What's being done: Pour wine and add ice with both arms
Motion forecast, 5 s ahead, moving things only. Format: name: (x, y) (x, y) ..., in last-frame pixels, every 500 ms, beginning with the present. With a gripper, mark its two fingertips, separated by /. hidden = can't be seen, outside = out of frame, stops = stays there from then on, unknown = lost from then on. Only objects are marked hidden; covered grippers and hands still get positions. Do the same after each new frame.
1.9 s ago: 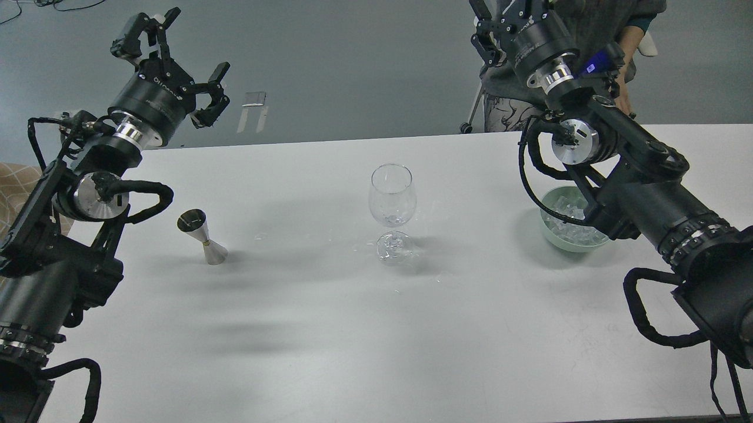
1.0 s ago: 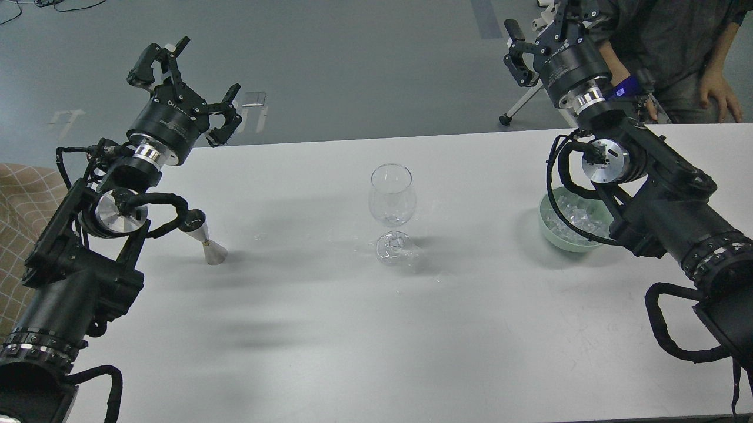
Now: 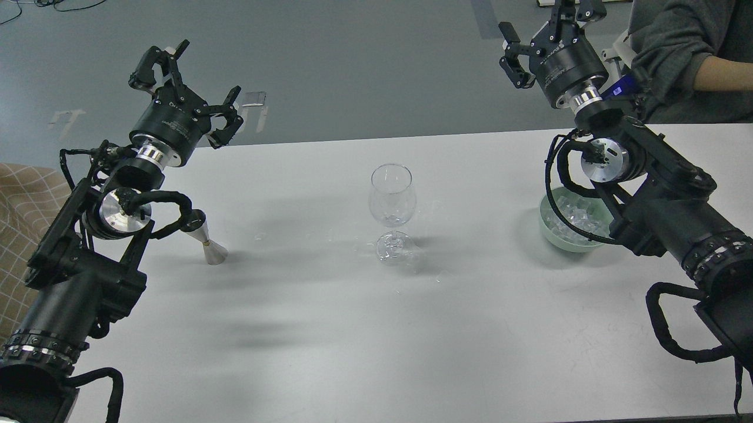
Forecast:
steel jigger: (202, 236) (202, 236) (202, 236) (202, 236) (202, 236) (202, 236) (202, 236) (201, 236) (204, 232) (207, 207) (260, 157)
robot's left gripper: (186, 43)/(234, 85) (193, 44)/(240, 86) (161, 84)/(213, 121) (129, 192)/(186, 217) (166, 248)/(218, 261) (181, 238)/(230, 250) (186, 224)/(231, 235) (193, 227)/(215, 232) (205, 225)/(205, 225) (210, 203)/(210, 203) (269, 146)/(269, 146)
robot's right gripper: outside/(504, 24) outside/(505, 25) outside/(500, 28) outside/(500, 37) outside/(500, 37) outside/(500, 39) outside/(502, 43) stops

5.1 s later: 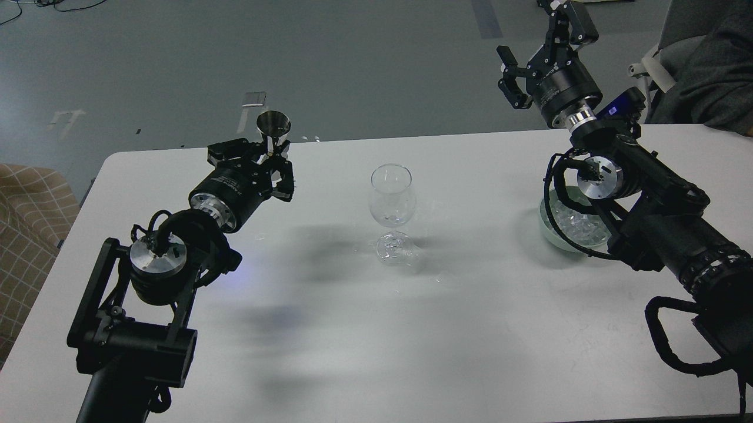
steel jigger: (275, 145) (332, 160) (346, 159) (350, 155) (353, 155) (348, 153) (354, 155) (345, 148) stops
robot's left gripper: (282, 138)/(282, 138) (336, 156)/(336, 156) (351, 151)/(351, 151) (358, 148)/(358, 148) (355, 150)/(355, 150) (349, 146)/(349, 146) (351, 147)/(351, 147) (341, 139)/(341, 139) (340, 135)/(340, 135) stops

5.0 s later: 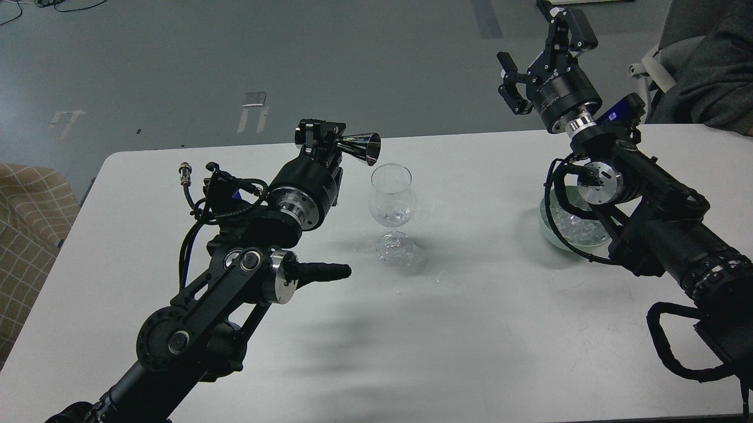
steel jigger: (345, 143) (342, 140) (349, 141) (330, 129) (273, 134) (219, 192) (217, 225) (219, 234) stops
robot's left gripper: (341, 130)/(341, 130) (340, 126)/(340, 126) (351, 127)/(351, 127) (345, 125)/(345, 125) (273, 107)/(273, 107) (219, 194)/(223, 196) (215, 219)/(227, 224) (210, 219)/(230, 226) (195, 219)/(241, 235) (194, 233)/(240, 249) (133, 248)/(185, 264)
robot's right gripper: (540, 7)/(502, 54) (538, 7)/(500, 54) (537, 11)/(501, 58) (538, 12)/(501, 58) (538, 12)/(501, 59) (536, 17)/(499, 63) (536, 23)/(500, 69) (535, 24)/(499, 70) (535, 25)/(499, 71) (535, 25)/(499, 70) (541, 24)/(504, 69)

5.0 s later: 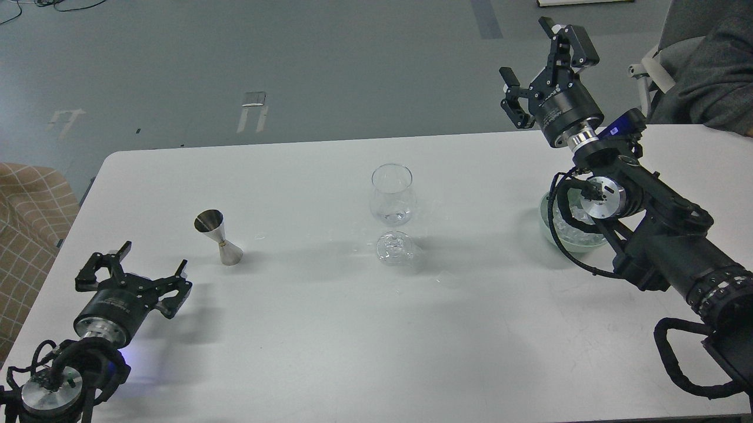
clear ice cube: (571, 217) (571, 217) (571, 217) (571, 217) (571, 217) (571, 217) (571, 217) (571, 217) (572, 217) (585, 165) (607, 35)
robot's left gripper: (125, 242)/(177, 259) (52, 120)/(110, 159) (136, 74)/(169, 121) (162, 79)/(193, 126) (168, 79)/(200, 126) (168, 79)/(199, 125) (167, 79)/(199, 125) (168, 76)/(199, 123) (168, 74)/(200, 121) stops
robot's right gripper: (542, 23)/(505, 69) (591, 9)/(561, 62) (629, 94)/(650, 113) (593, 200)/(629, 187) (582, 217)/(603, 208) (566, 218)/(587, 208) (564, 223)/(585, 213) (565, 222)/(580, 215) (567, 221)/(579, 216) (569, 209)/(569, 209) (607, 30)/(607, 30)

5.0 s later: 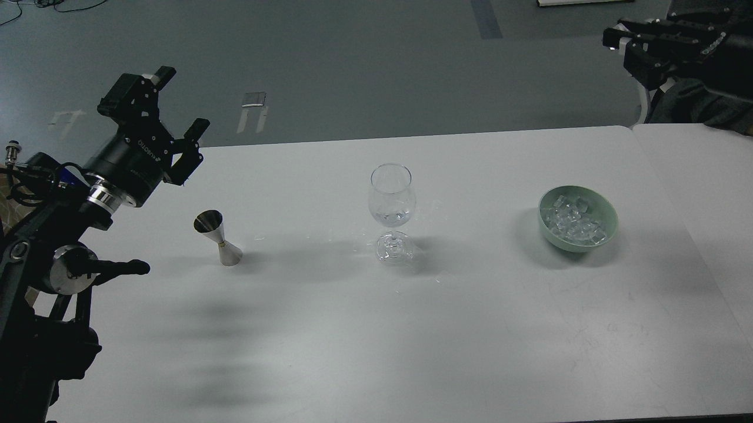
clear ice cube: (614, 34) (451, 48) (410, 147) (394, 154) (389, 167) (393, 215) stops
robot's left gripper: (170, 70)/(202, 117) (170, 68)/(202, 116) (170, 67)/(202, 115) (168, 66)/(201, 114) (168, 68)/(200, 116) (168, 69)/(200, 117) (167, 69)/(200, 117) (165, 57)/(199, 106) (171, 41)/(208, 90) (201, 20)/(237, 71) (239, 5)/(280, 53)
robot's right gripper: (609, 37)/(609, 37) (447, 57)/(447, 57) (410, 155)/(410, 155) (395, 160)/(395, 160) (388, 177)/(391, 169) (383, 184)/(393, 156) (379, 113)/(401, 77) outside outside outside outside/(535, 7)

